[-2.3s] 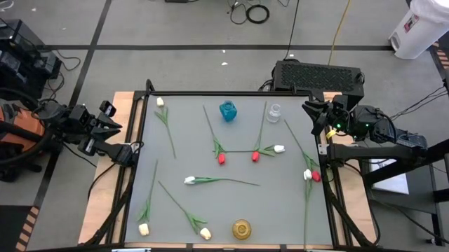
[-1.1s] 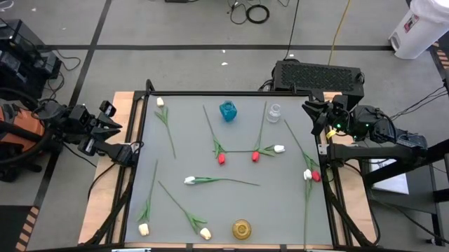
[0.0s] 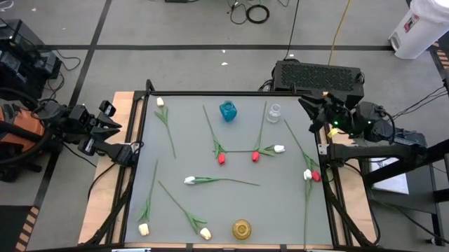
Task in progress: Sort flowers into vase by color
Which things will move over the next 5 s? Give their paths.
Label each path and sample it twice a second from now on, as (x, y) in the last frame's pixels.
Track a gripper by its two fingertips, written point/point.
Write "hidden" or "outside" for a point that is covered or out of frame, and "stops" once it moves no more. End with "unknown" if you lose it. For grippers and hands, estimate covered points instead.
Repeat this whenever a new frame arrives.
robot's left gripper: (124, 127)/(122, 131) (124, 127)/(122, 130) (124, 118)/(124, 121) (122, 92)/(123, 94) (126, 92)/(129, 95) (137, 95)/(143, 101) (145, 88)/(153, 93) (143, 62)/(152, 67) (141, 46)/(149, 50) (142, 68)/(149, 72) (149, 91)/(156, 93)
robot's right gripper: (297, 99)/(298, 96) (282, 86)/(286, 81) (268, 87)/(272, 83) (252, 89)/(256, 85) (261, 88)/(265, 84) (264, 91)/(268, 87) (264, 92)/(267, 88) (264, 92)/(268, 88) stops

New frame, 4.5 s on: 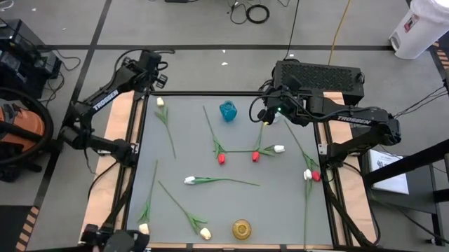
robot's left gripper: (142, 68)/(149, 72) (149, 91)/(156, 93) (155, 100)/(162, 102) (156, 111)/(162, 113) (160, 110)/(166, 111) (159, 108)/(166, 109) (159, 110)/(165, 111) (161, 111)/(167, 112) (161, 111)/(167, 111) (165, 115)/(171, 115) (165, 115)/(170, 114)

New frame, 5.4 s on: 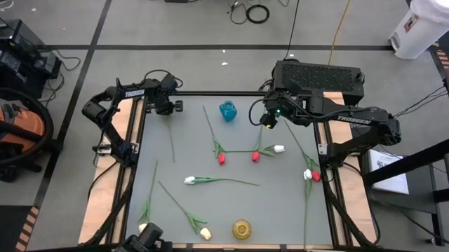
cream tulip with green stem: (169, 127) (167, 127) (167, 126) (168, 119) (172, 103) (181, 93) (192, 84) (202, 77) (212, 73) (220, 71) (223, 72)
robot's left gripper: (166, 115)/(168, 115) (167, 115)/(168, 115) (168, 116)/(169, 116) (172, 106)/(172, 106) (174, 91)/(174, 91) (183, 84)/(184, 84) (193, 76)/(193, 76) (202, 68)/(202, 69) (212, 65)/(212, 66) (218, 64)/(218, 65) (221, 65)/(221, 65)

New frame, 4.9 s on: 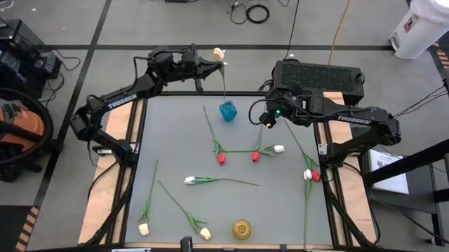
cream tulip with green stem: (222, 71) (225, 74) (226, 73) (229, 75) (228, 76) (228, 77) (228, 78) (228, 81) (229, 85) (231, 91) (232, 96)
robot's left gripper: (221, 66)/(221, 66) (223, 69)/(223, 69) (226, 69)/(226, 69) (227, 69)/(227, 70) (227, 71)/(227, 71) (227, 72)/(227, 72) (227, 72)/(227, 72) (227, 72)/(227, 75) (226, 72)/(228, 77) (227, 78)/(228, 84) (225, 85)/(226, 91)

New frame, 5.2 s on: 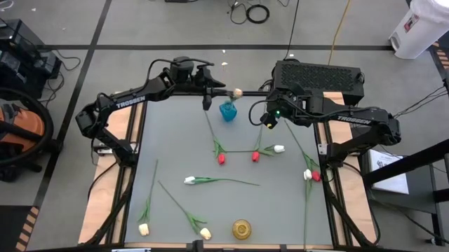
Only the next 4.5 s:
robot's left gripper: (224, 86)/(225, 92) (224, 86)/(225, 92) (216, 89)/(217, 94) (204, 91)/(204, 97) (184, 101)/(184, 107) (175, 104)/(176, 110) (176, 111)/(178, 116) (178, 125)/(179, 129) stops
robot's right gripper: (270, 102)/(274, 98) (270, 103)/(273, 99) (277, 106)/(281, 102) (278, 109)/(281, 104) (304, 106)/(307, 101) (305, 115)/(308, 110) (288, 126)/(290, 121) (284, 130)/(286, 125) stops

